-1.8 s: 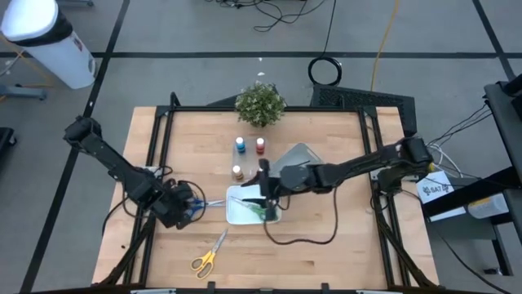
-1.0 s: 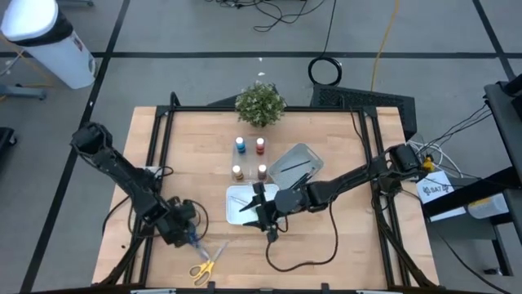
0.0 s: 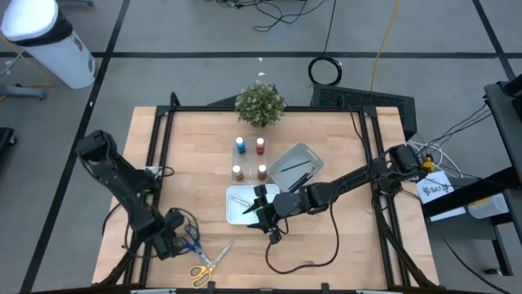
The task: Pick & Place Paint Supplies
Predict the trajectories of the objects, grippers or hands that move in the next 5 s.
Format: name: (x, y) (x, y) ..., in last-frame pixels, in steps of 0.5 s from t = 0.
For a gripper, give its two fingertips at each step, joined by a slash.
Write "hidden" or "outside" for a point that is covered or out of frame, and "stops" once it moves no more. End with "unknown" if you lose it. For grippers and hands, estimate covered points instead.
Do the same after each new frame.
blue-handled scissors: (195, 247) (219, 249) (228, 247) (224, 247) (224, 247) (223, 247) (224, 243) (228, 230) (232, 218) (248, 201) (249, 200)
robot's left gripper: (168, 237)/(168, 237) (199, 241)/(199, 242) (221, 243)/(221, 244) (226, 230)/(226, 230) (231, 223)/(231, 224) (231, 225)/(230, 227) (231, 225)/(231, 227) (233, 227)/(233, 229) (223, 243)/(222, 246) (219, 247)/(218, 249) (219, 246)/(218, 249)
robot's right gripper: (246, 226)/(243, 214) (247, 230)/(244, 219) (250, 245)/(247, 233) (243, 261)/(241, 249) (246, 261)/(246, 245) (246, 252)/(247, 242) (248, 248)/(248, 247) (240, 249)/(240, 248) (257, 225)/(257, 224) (271, 211)/(271, 210) (265, 211)/(271, 201)

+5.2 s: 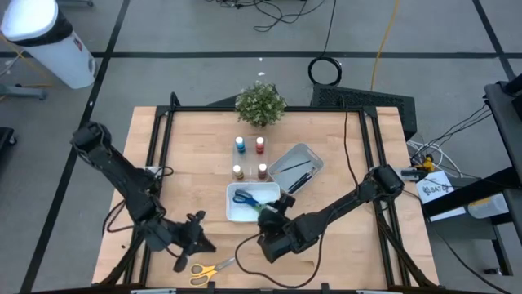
yellow-handled scissors: (211, 270) (211, 270) (215, 262) (214, 253) (201, 246) (201, 247) (208, 250) (215, 256) (216, 256) (215, 255) (222, 254)
robot's left gripper: (216, 250)/(216, 252) (194, 286)/(193, 288) (201, 272)/(200, 274) (215, 259)/(215, 261) (210, 252)/(209, 254) (193, 226)/(194, 227) (204, 227)/(204, 229) (216, 252)/(216, 253) (207, 265)/(207, 266) (199, 255)/(199, 255) (213, 246)/(213, 247)
robot's right gripper: (261, 214)/(268, 202) (243, 235)/(246, 222) (236, 263)/(236, 248) (233, 259)/(232, 245) (233, 256)/(232, 242) (232, 255)/(232, 241) (232, 255)/(232, 241) (233, 256)/(232, 242) (233, 258)/(232, 245) (229, 255)/(228, 242) (229, 254)/(228, 241)

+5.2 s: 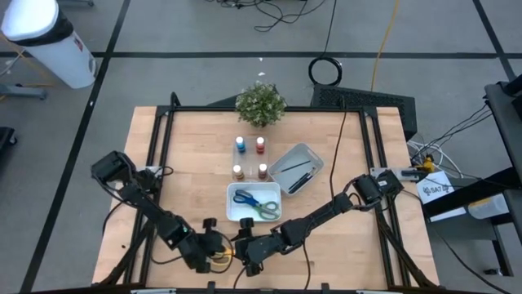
yellow-handled scissors: (226, 254) (243, 239) (242, 240) (242, 240) (241, 240) (243, 247) (240, 237) (248, 205) (251, 197) stops
robot's left gripper: (224, 248)/(224, 248) (238, 247)/(238, 248) (229, 266)/(229, 266) (229, 265)/(229, 266) (228, 265)/(228, 267) (226, 268)/(226, 270) (215, 274)/(215, 276) (215, 275)/(214, 277) (215, 275)/(214, 277) (215, 275)/(214, 277) (207, 253)/(206, 255)
robot's right gripper: (231, 254)/(230, 241) (237, 258)/(237, 245) (244, 242)/(244, 230) (252, 242)/(252, 231) (256, 241)/(255, 237) (249, 249)/(248, 244) (244, 244)/(244, 239) (251, 207)/(251, 202) (250, 209)/(254, 194) (247, 211)/(252, 191) (270, 211)/(273, 190)

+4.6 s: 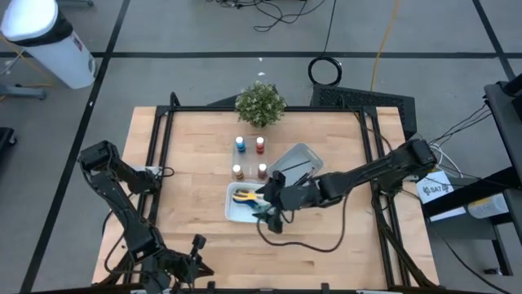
robot's left gripper: (215, 274)/(214, 276) (209, 244)/(208, 245) (202, 203)/(201, 205) (202, 184)/(201, 185) (204, 176)/(204, 177) stops
robot's right gripper: (251, 213)/(254, 193) (279, 210)/(282, 189) (315, 197)/(314, 179) (323, 194)/(321, 175) (329, 190)/(329, 170) (334, 201)/(330, 181) stops

